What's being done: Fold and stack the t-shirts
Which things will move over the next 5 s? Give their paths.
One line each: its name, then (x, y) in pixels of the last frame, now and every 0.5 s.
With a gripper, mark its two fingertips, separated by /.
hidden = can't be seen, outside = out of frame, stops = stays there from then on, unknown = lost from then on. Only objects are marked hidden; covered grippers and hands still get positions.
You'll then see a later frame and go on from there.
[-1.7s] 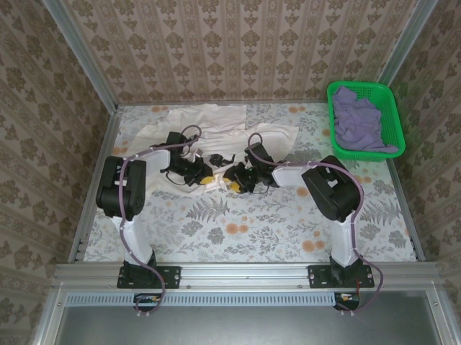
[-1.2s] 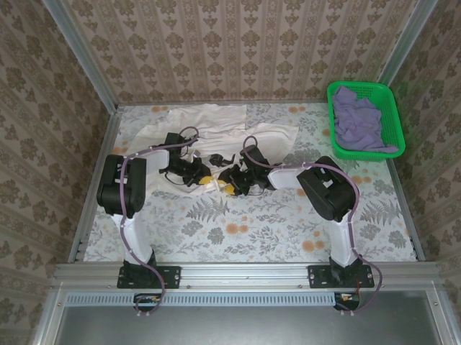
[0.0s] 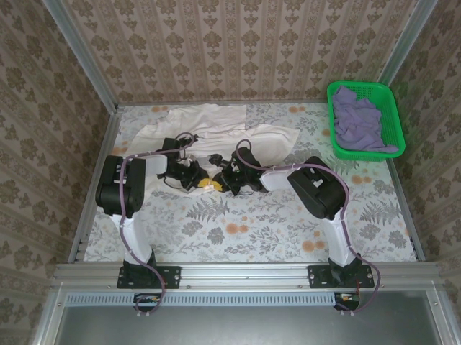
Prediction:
white t-shirt with robot print: (207, 149) (208, 153) (219, 170) (220, 172) (221, 172) (221, 172) (215, 169) (207, 165) (208, 166) (214, 170) (217, 172)
robot's left gripper: (209, 182)/(210, 181) (199, 176)/(207, 169) (174, 179)/(186, 172) (171, 161)/(182, 155) (206, 125)/(213, 122) (191, 126)/(198, 122) (158, 124)/(168, 117) (150, 135)/(158, 129) (143, 206)/(150, 200) (149, 224)/(155, 217) (136, 188)/(143, 180)
robot's right gripper: (212, 184)/(213, 186) (243, 195)/(243, 196) (284, 235)/(288, 237) (295, 206)/(304, 212) (288, 156)/(291, 157) (297, 149)/(300, 150) (279, 126)/(290, 130) (288, 143)/(298, 148) (273, 195)/(282, 198) (286, 197)/(295, 202) (297, 193)/(306, 200)

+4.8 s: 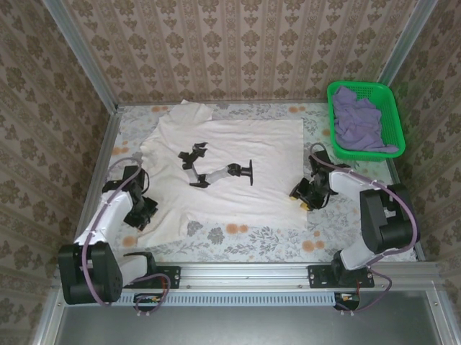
robot's left gripper: (144, 225)/(150, 217) (146, 150)/(152, 145) (149, 151)/(156, 148) (142, 145)/(151, 139) (132, 138)/(148, 129) (146, 190)/(160, 184) (147, 231)/(156, 225) (148, 246)/(157, 239) (149, 248)/(156, 240) (152, 245)/(156, 240) (155, 241)/(155, 241)
robot's right gripper: (293, 199)/(301, 205) (294, 160)/(300, 166) (283, 135)/(288, 138) (289, 125)/(295, 129) (292, 114)/(306, 119) (331, 104)/(348, 113) (316, 176)/(333, 184) (301, 217)/(313, 224) (295, 213)/(306, 219) (294, 212)/(305, 218) (296, 220)/(304, 225)

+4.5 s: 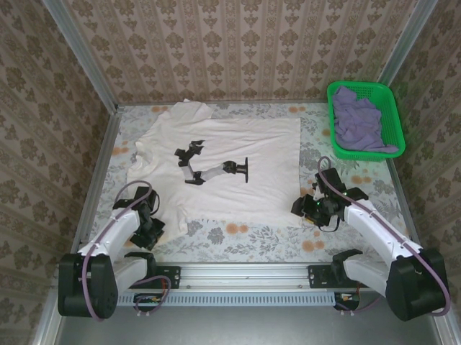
white t-shirt with robot print: (212, 171) (212, 171) (212, 171) (214, 174) (216, 176) (218, 172) (219, 161) (219, 160) (219, 160) (219, 161) (220, 163)
robot's left gripper: (152, 245)/(156, 240) (155, 241)/(155, 241) (151, 241)/(151, 241) (144, 236)/(144, 236) (147, 239)/(147, 239) (157, 195)/(157, 195) (163, 157)/(163, 157) (160, 148)/(169, 146) (156, 180)/(162, 177) (147, 199)/(152, 197) (138, 195)/(143, 193)
robot's right gripper: (294, 212)/(305, 218) (296, 220)/(304, 225) (299, 226)/(302, 227) (307, 224)/(308, 225) (314, 228)/(315, 228) (310, 200)/(310, 201) (306, 180)/(307, 180) (308, 174)/(314, 179) (281, 181)/(287, 184) (290, 203)/(295, 206) (291, 204)/(297, 208)

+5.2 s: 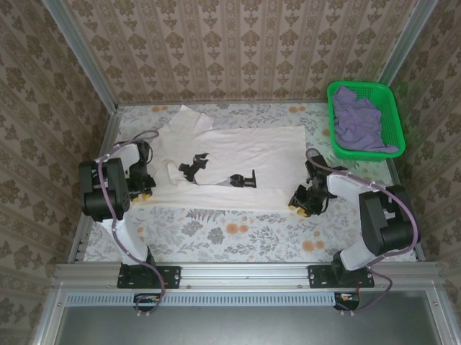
white t-shirt with robot print: (220, 165) (224, 171) (226, 175) (226, 175) (226, 175) (226, 175) (226, 175) (226, 174) (222, 176) stops
robot's left gripper: (137, 201)/(143, 199) (134, 211)/(141, 208) (159, 188)/(163, 185) (159, 207)/(163, 204) (158, 208)/(162, 205) (158, 208)/(162, 205) (158, 208)/(162, 206) (157, 209)/(161, 206) (146, 210)/(151, 207) (144, 191)/(154, 186) (156, 213)/(163, 210)
robot's right gripper: (292, 209)/(299, 213) (295, 215)/(305, 222) (240, 167)/(249, 169) (181, 190)/(189, 187) (180, 189)/(189, 184) (182, 196)/(189, 191) (187, 189)/(188, 189) (207, 170)/(208, 170) (214, 172)/(223, 171) (267, 172)/(278, 173) (296, 217)/(302, 221)

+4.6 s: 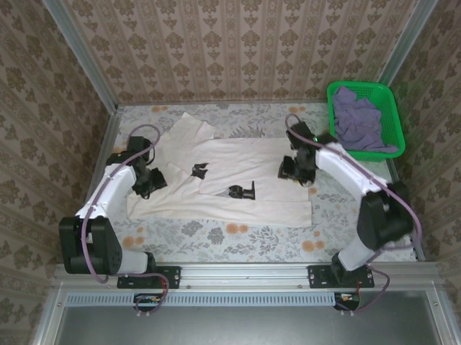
robot's left gripper: (152, 191)/(161, 187) (153, 217)/(160, 213) (151, 224)/(158, 221) (143, 225)/(151, 218) (157, 136)/(171, 127) (176, 118)/(189, 113) (179, 117)/(191, 113) (182, 117)/(193, 113) (186, 118)/(192, 115) (191, 118)/(191, 118) (187, 110)/(187, 110)
robot's right gripper: (282, 178)/(292, 180) (297, 216)/(303, 220) (302, 223)/(308, 229) (306, 226)/(314, 234) (299, 179)/(310, 186) (296, 175)/(308, 181) (290, 159)/(301, 166) (282, 150)/(292, 157) (282, 149)/(291, 156) (288, 146)/(298, 153) (298, 138)/(305, 143)

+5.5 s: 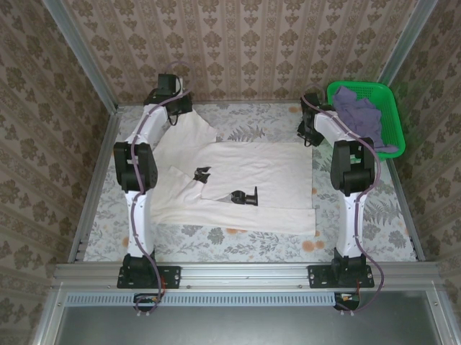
white t-shirt with robot print: (222, 180) (222, 180) (222, 180) (222, 180) (222, 183) (222, 187) (222, 191) (222, 195) (222, 195) (226, 194) (227, 194)
robot's left gripper: (188, 106)/(188, 106) (191, 108)/(191, 108) (191, 106)/(191, 106) (190, 116)/(190, 116) (179, 122)/(179, 122) (157, 151)/(157, 151) (137, 168)/(141, 166) (146, 152)/(151, 149) (161, 160)/(167, 158) (148, 153)/(152, 152) (162, 140)/(170, 137)
robot's right gripper: (306, 137)/(314, 142) (306, 141)/(314, 146) (309, 143)/(311, 144) (306, 146)/(307, 146) (307, 149)/(308, 149) (309, 167)/(310, 167) (308, 181)/(316, 182) (311, 175)/(316, 178) (291, 174)/(295, 176) (293, 170)/(299, 174) (261, 152)/(269, 157)

